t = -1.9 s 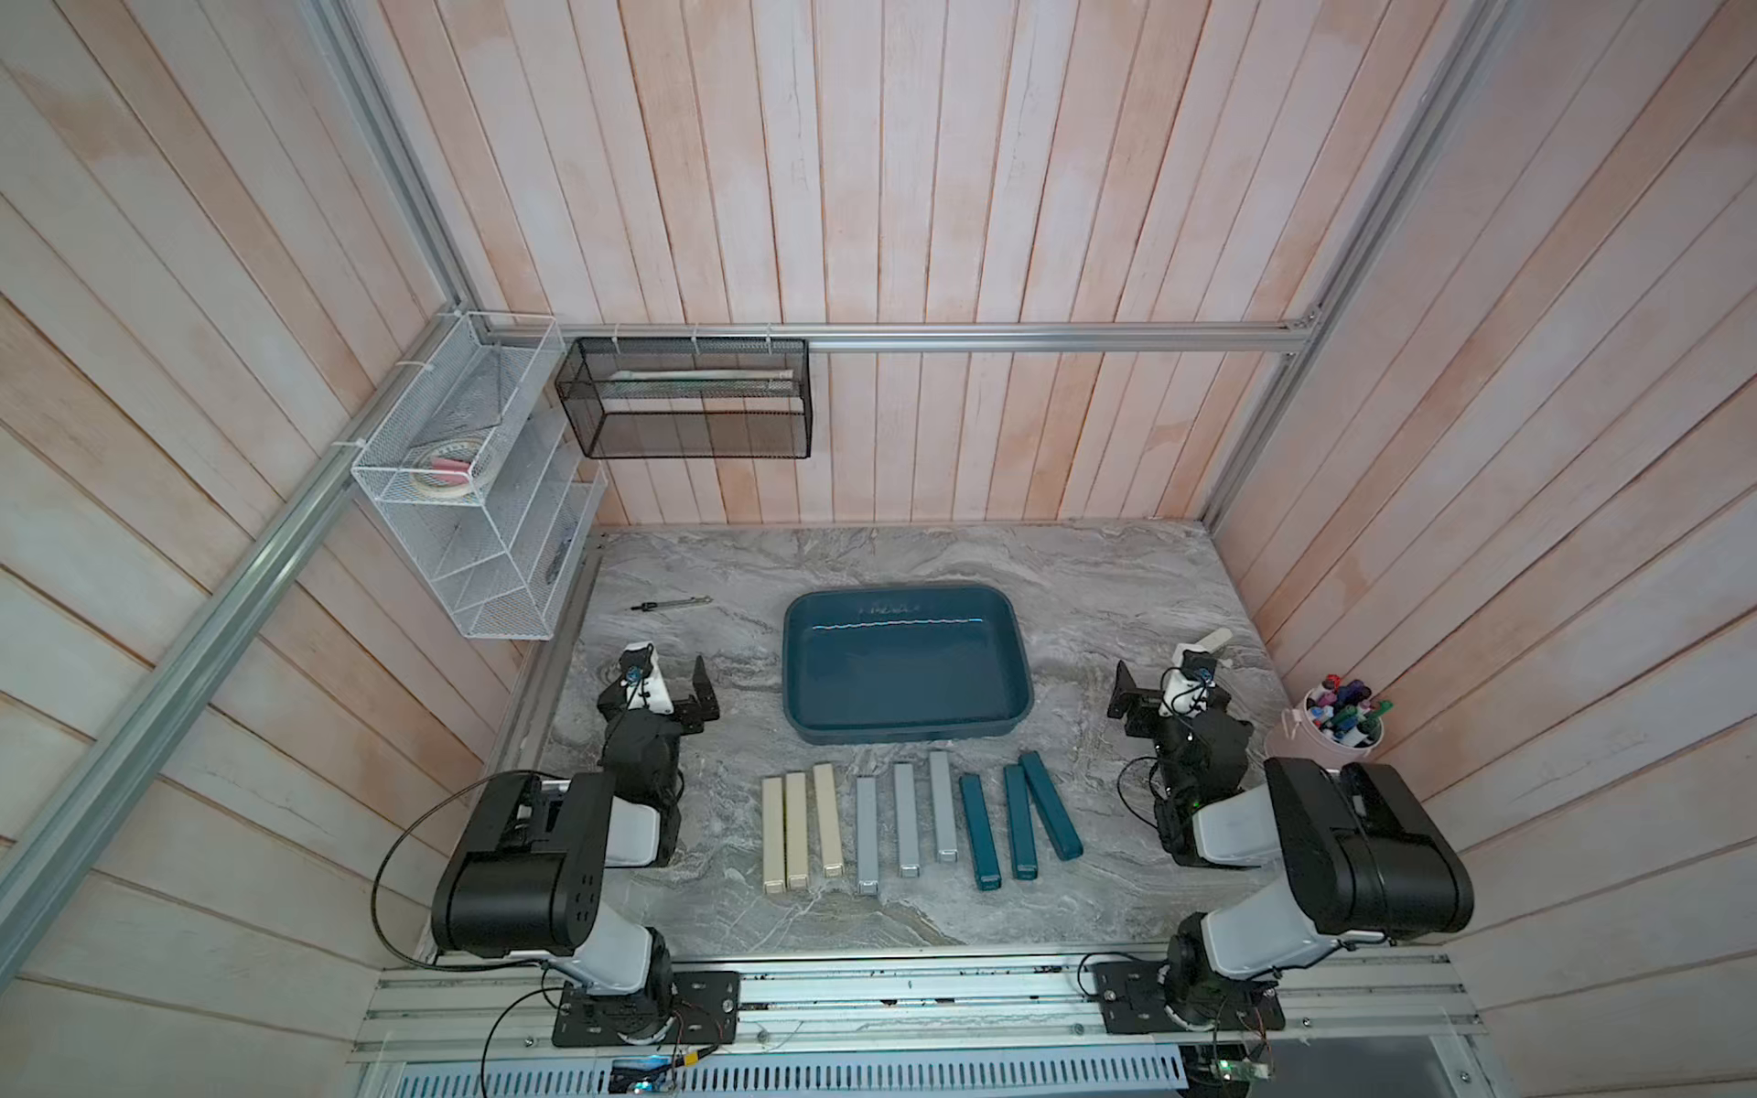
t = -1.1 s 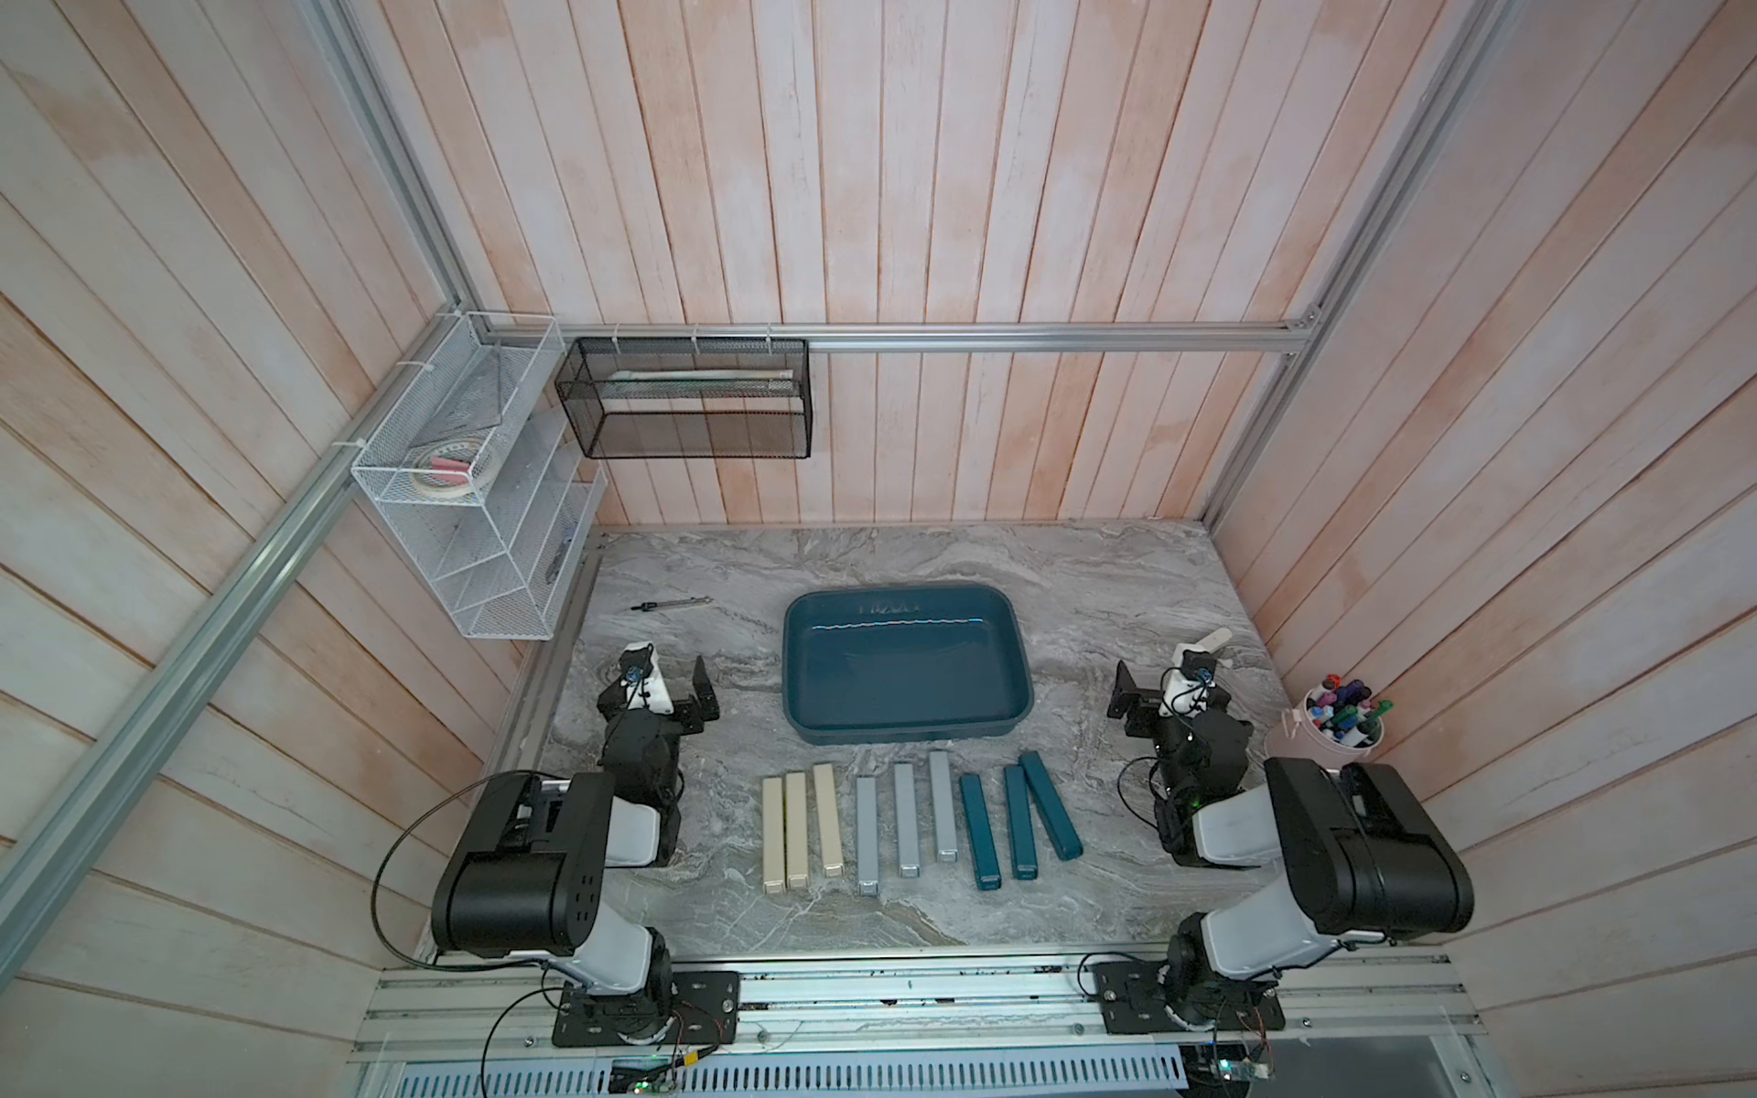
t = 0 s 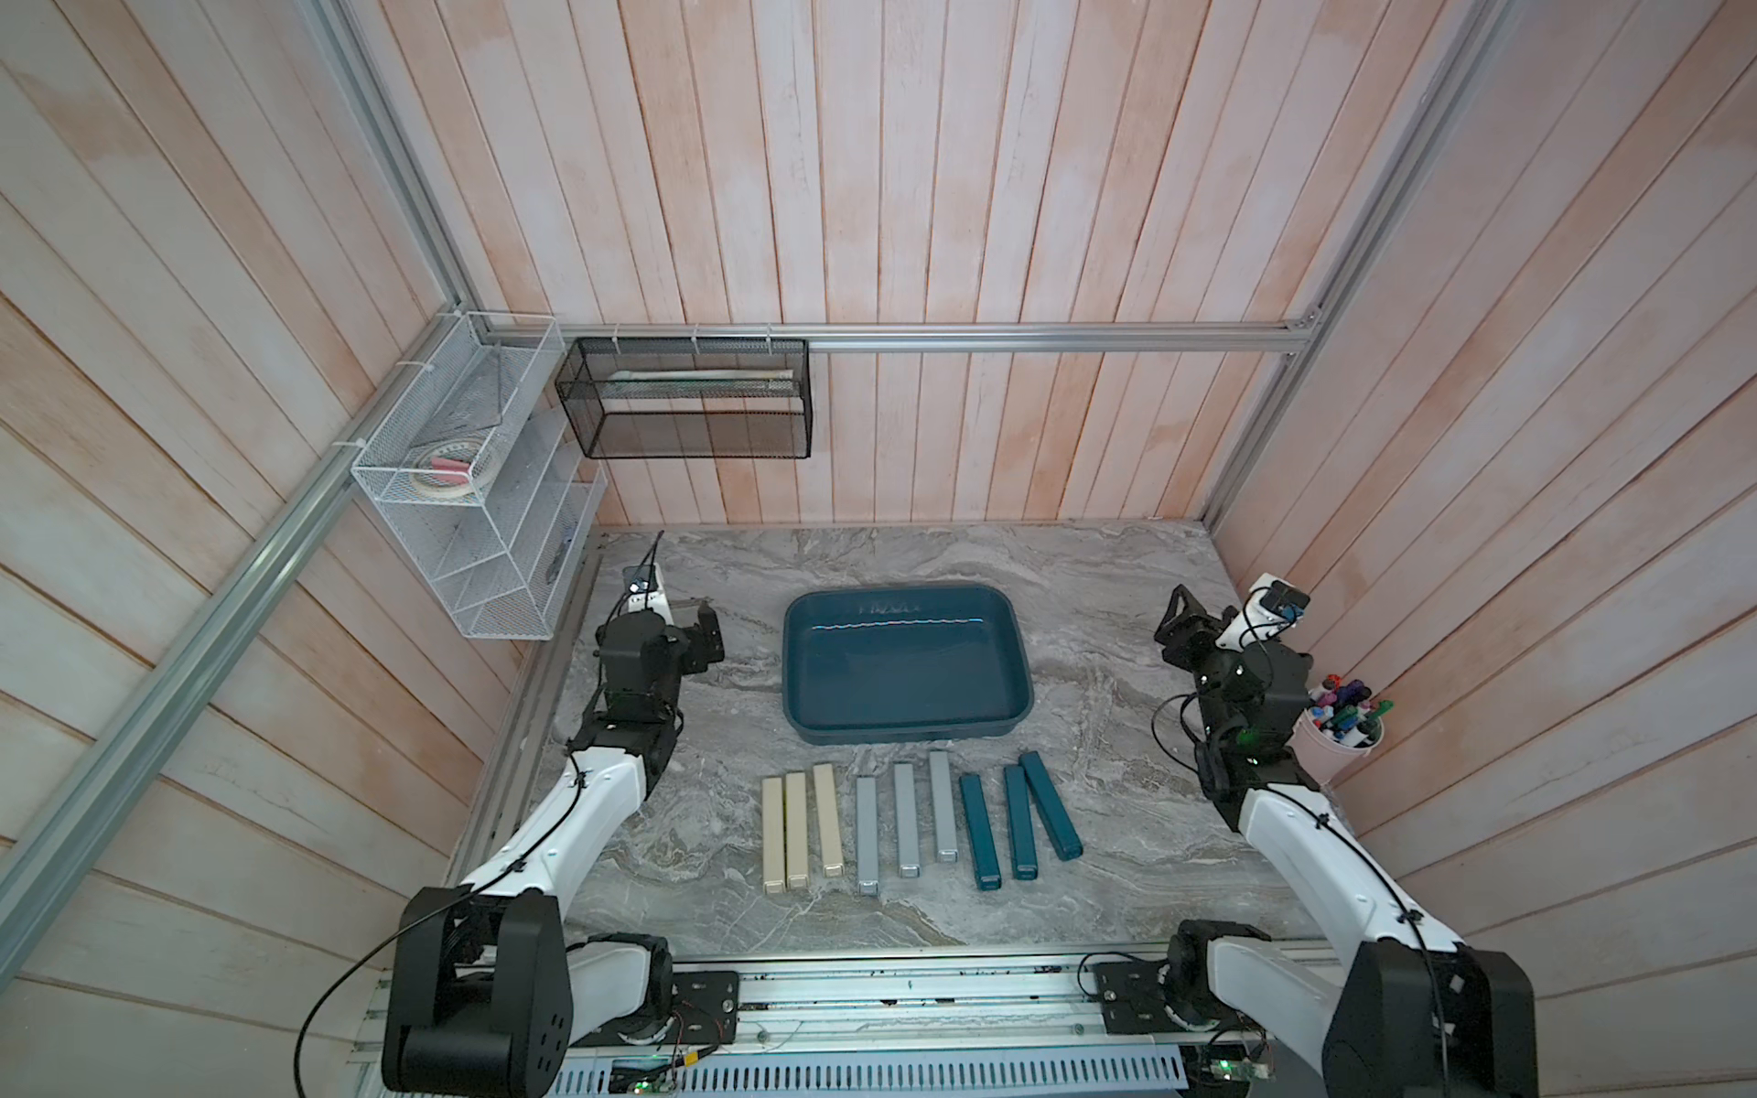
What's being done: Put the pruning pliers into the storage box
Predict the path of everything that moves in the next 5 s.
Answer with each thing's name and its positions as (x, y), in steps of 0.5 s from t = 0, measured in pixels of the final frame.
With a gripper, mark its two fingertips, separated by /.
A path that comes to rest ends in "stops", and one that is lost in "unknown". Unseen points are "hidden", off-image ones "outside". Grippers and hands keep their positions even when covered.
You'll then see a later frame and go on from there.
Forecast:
beige pruning pliers bar: (774, 832) (774, 832) (774, 832) (774, 832) (774, 832) (773, 832) (767, 832) (757, 832) (762, 788) (806, 654) (823, 639)
robot's left gripper: (634, 615)/(705, 606) (683, 653)/(727, 643) (735, 757)/(780, 741) (743, 801)/(785, 784) (740, 816)/(781, 799) (738, 819)/(779, 803) (738, 821)/(776, 808) (744, 822)/(766, 815) (746, 781)/(766, 775) (804, 617)/(823, 615) (816, 619)/(833, 619)
robot's right gripper: (1179, 588)/(1225, 609) (1130, 589)/(1159, 600) (1049, 647)/(1095, 658) (1037, 672)/(1077, 681) (1034, 686)/(1074, 695) (1033, 688)/(1072, 698) (1032, 691)/(1071, 701) (1029, 692)/(1068, 702) (1027, 690)/(1065, 700) (1027, 651)/(1065, 661) (1037, 644)/(1074, 654)

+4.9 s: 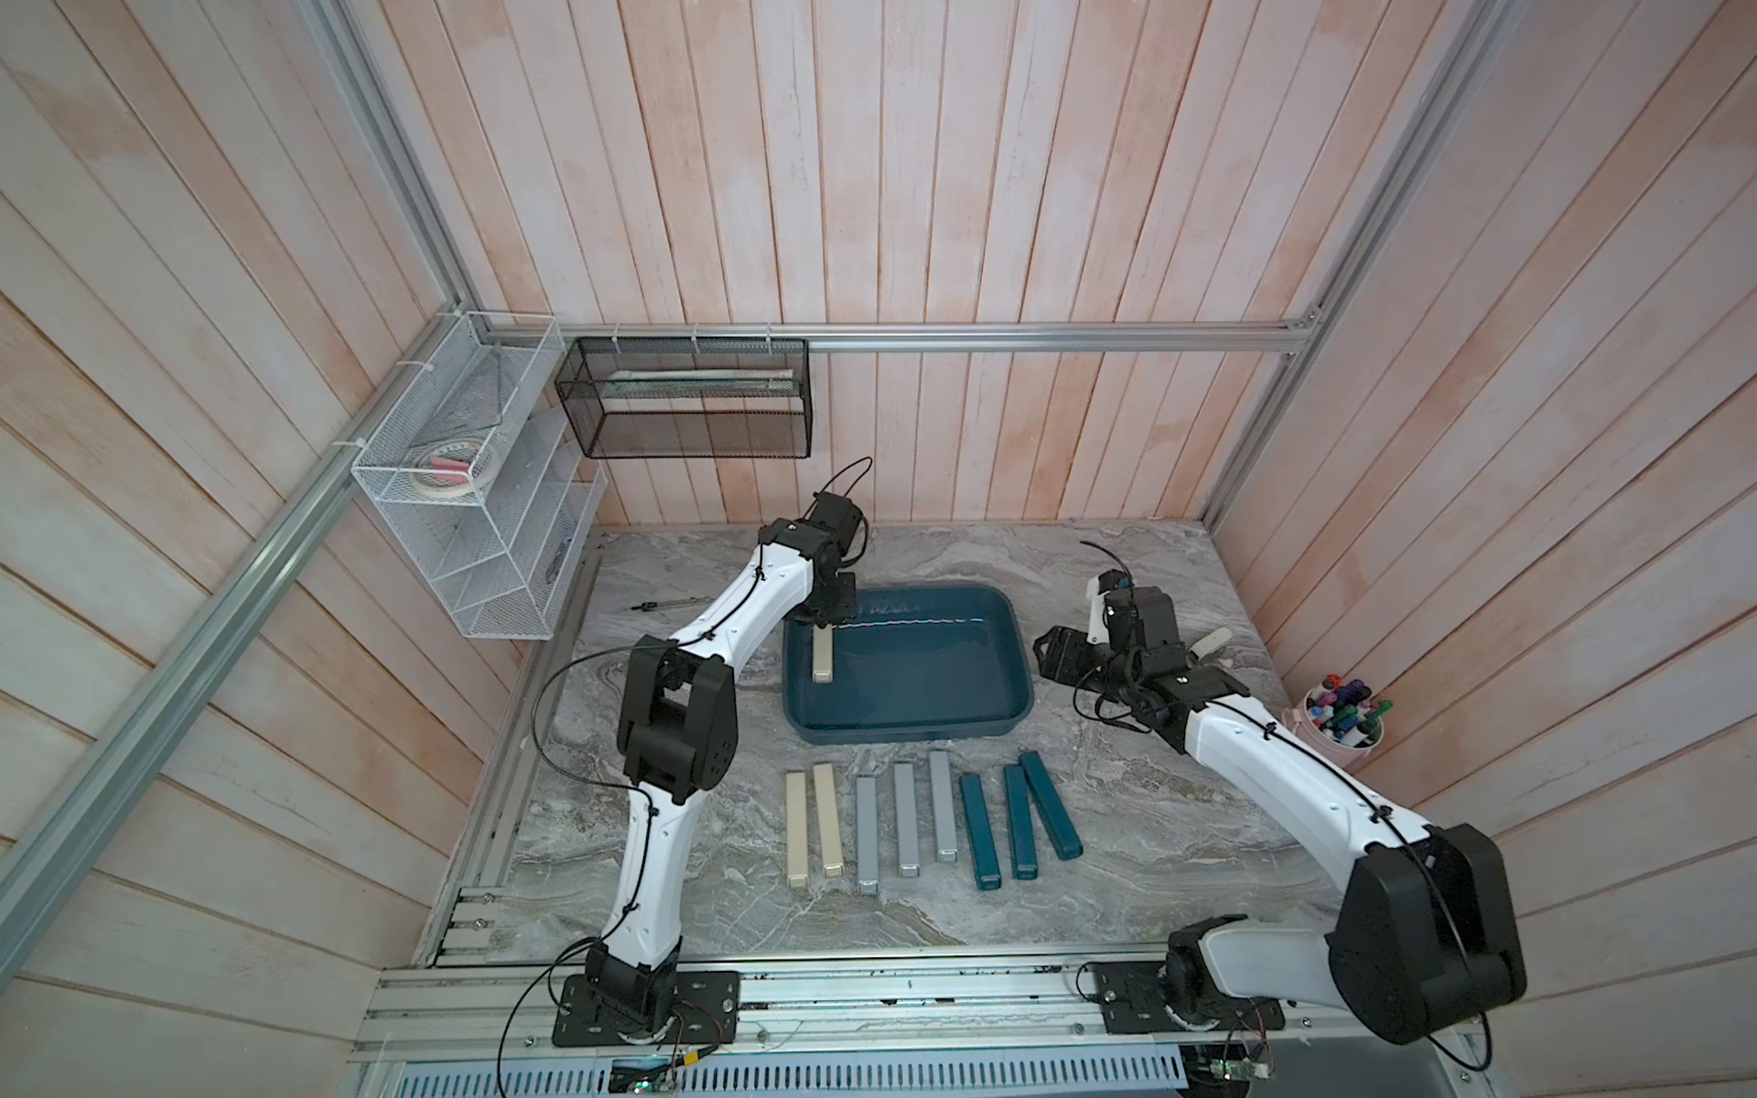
robot's left gripper: (817, 616)/(834, 615) (811, 647)/(828, 646) (807, 641)/(824, 640) (804, 641)/(826, 640) (806, 627)/(831, 625) (786, 612)/(830, 607) (796, 765)/(837, 762) (788, 807)/(826, 799) (781, 826)/(816, 818) (777, 832)/(810, 824) (780, 829)/(799, 825)

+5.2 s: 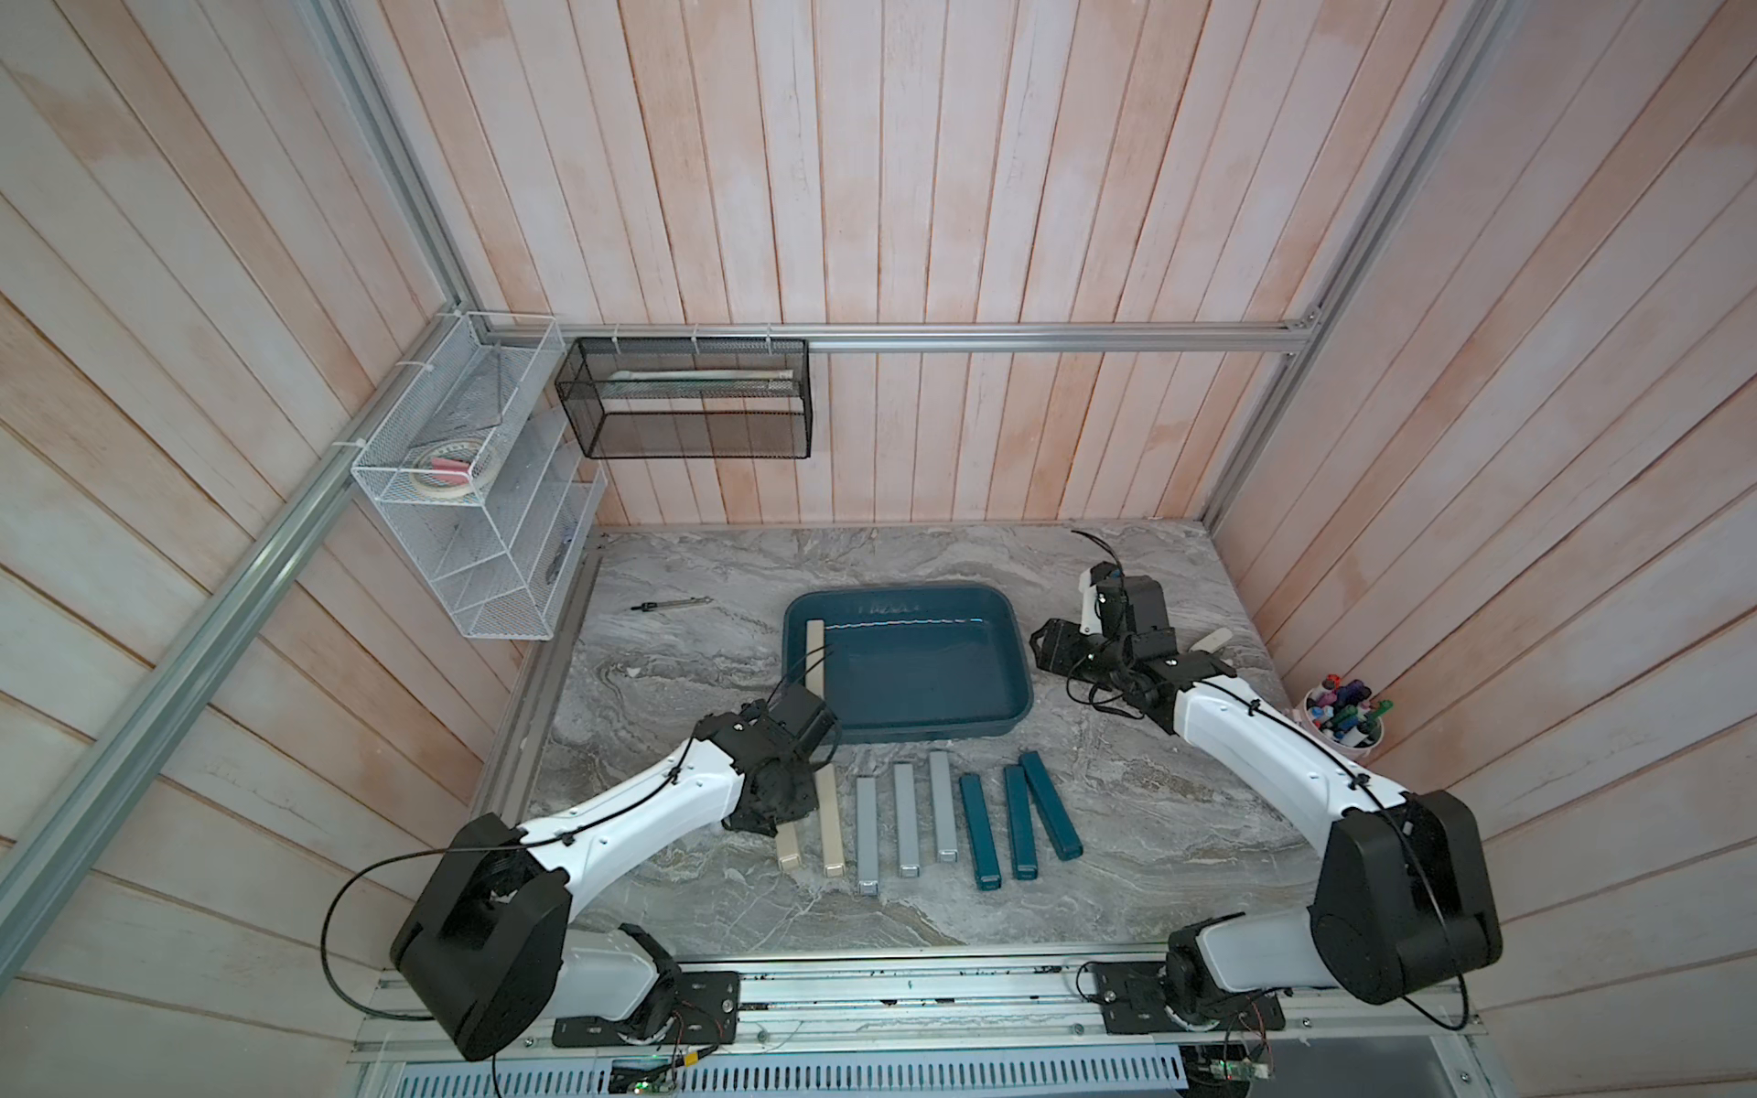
beige pruning pliers bar: (782, 807) (817, 673) (840, 631) (845, 642) (839, 655) (837, 660) stops
robot's left gripper: (773, 809)/(792, 804) (811, 648)/(830, 645) (839, 620)/(856, 620) (837, 638)/(854, 638) (831, 656)/(847, 656) (830, 650)/(847, 649) (828, 632)/(850, 631) (806, 686)/(848, 684) (810, 805)/(852, 799) (812, 815)/(848, 808) (818, 813)/(837, 809)

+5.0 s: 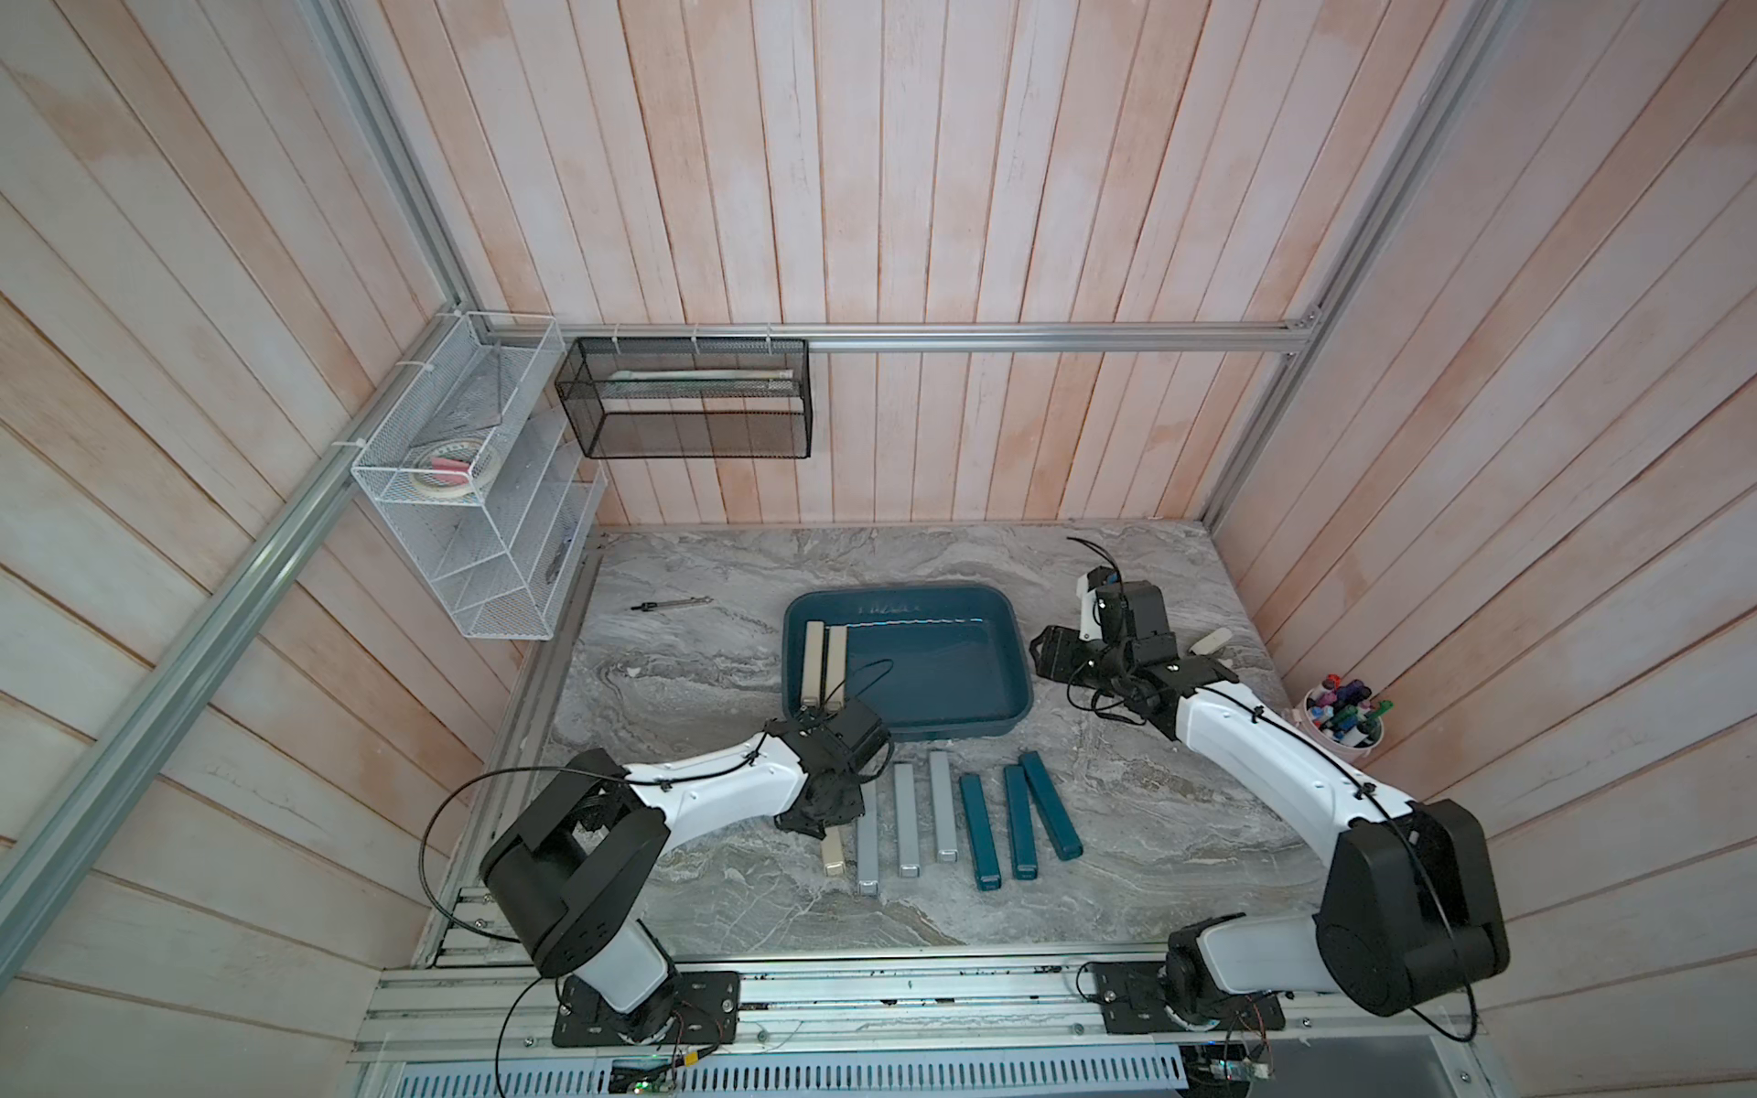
beige pruning pliers bar: (829, 818) (821, 810) (835, 748) (860, 653) (864, 641) (860, 649) stops
robot's left gripper: (818, 813)/(837, 809) (806, 816)/(825, 813) (829, 741)/(850, 737) (856, 629)/(875, 627) (860, 633)/(878, 633) (857, 642)/(874, 641) (845, 650)/(861, 650) (842, 648)/(867, 647) (850, 615)/(879, 612) (825, 661)/(872, 660) (842, 785)/(892, 788)

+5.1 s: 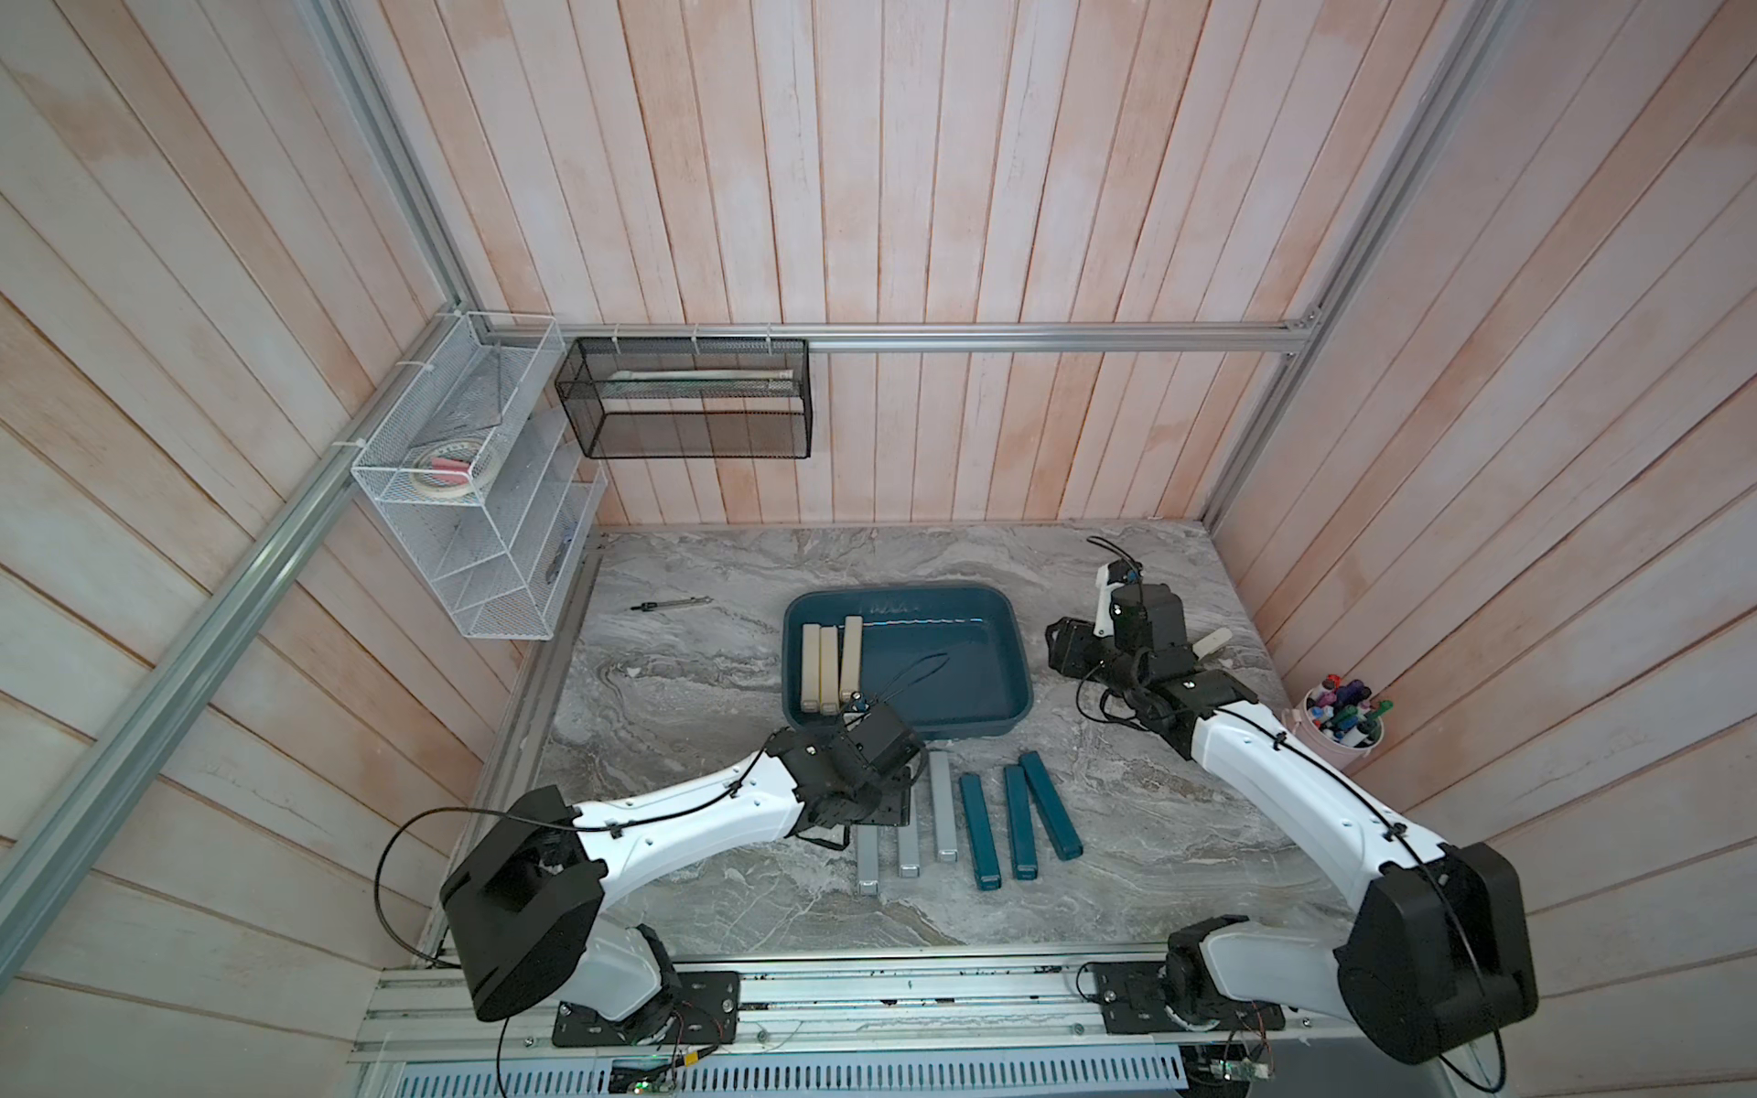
gray pruning pliers bar: (868, 832) (868, 832) (864, 832) (856, 833) (864, 757) (880, 664) (882, 640) (877, 648) stops
robot's left gripper: (854, 795)/(902, 797) (848, 817)/(890, 815) (848, 826)/(881, 823) (854, 824)/(873, 823) (857, 768)/(879, 766) (874, 629)/(893, 628) (875, 630)/(892, 629) (863, 640)/(882, 640) (863, 632)/(888, 631) (872, 592)/(904, 590) (870, 690)/(907, 691)

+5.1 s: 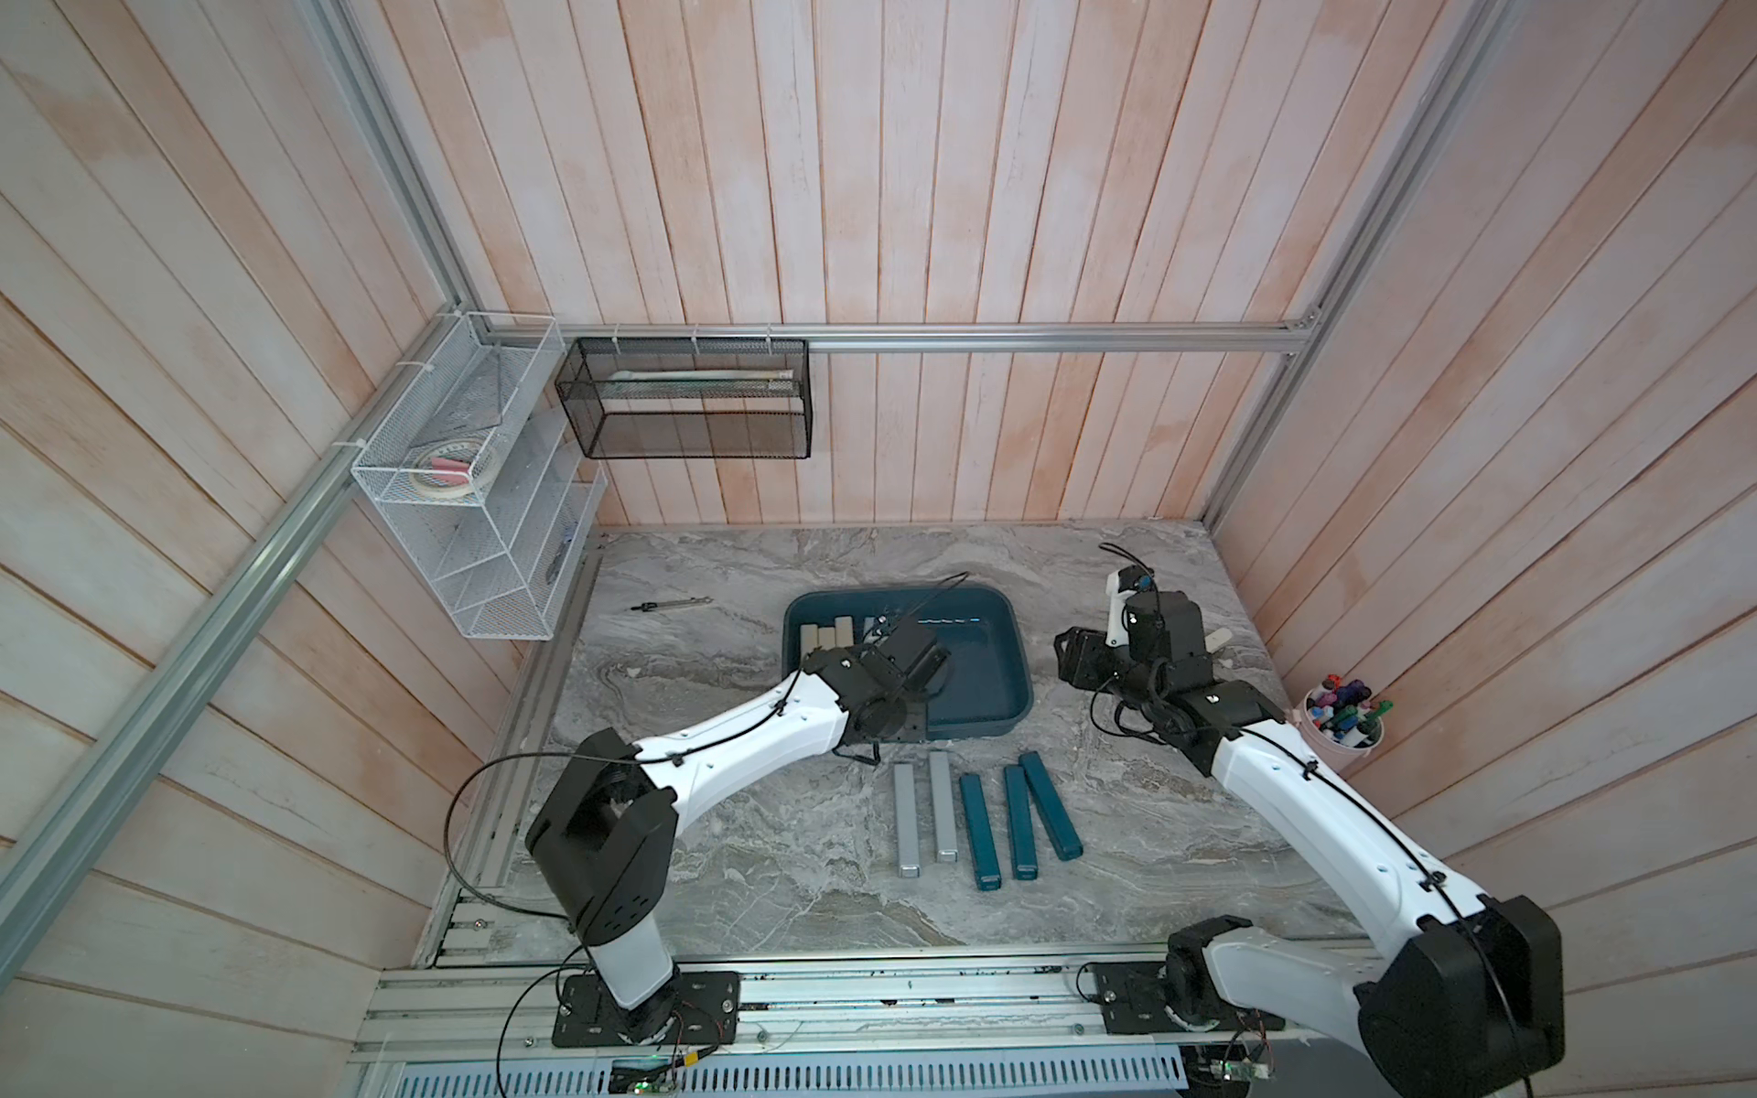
gray pruning pliers bar: (906, 818) (906, 818) (906, 818) (899, 818) (897, 785) (907, 678) (900, 633) (897, 642) (892, 649) stops
robot's left gripper: (876, 717)/(916, 718) (889, 808)/(932, 807) (893, 813)/(925, 811) (894, 812)/(913, 812) (886, 790)/(907, 790) (904, 642)/(924, 641) (895, 624)/(913, 624) (891, 630)/(908, 630) (885, 639)/(902, 640) stops
robot's right gripper: (1057, 640)/(1099, 647) (1048, 647)/(1088, 656) (1046, 651)/(1086, 659) (1046, 651)/(1086, 659) (1046, 649)/(1085, 658) (1045, 649)/(1085, 658) (1048, 651)/(1087, 659) (1043, 659)/(1082, 666) (1039, 663)/(1077, 671) stops

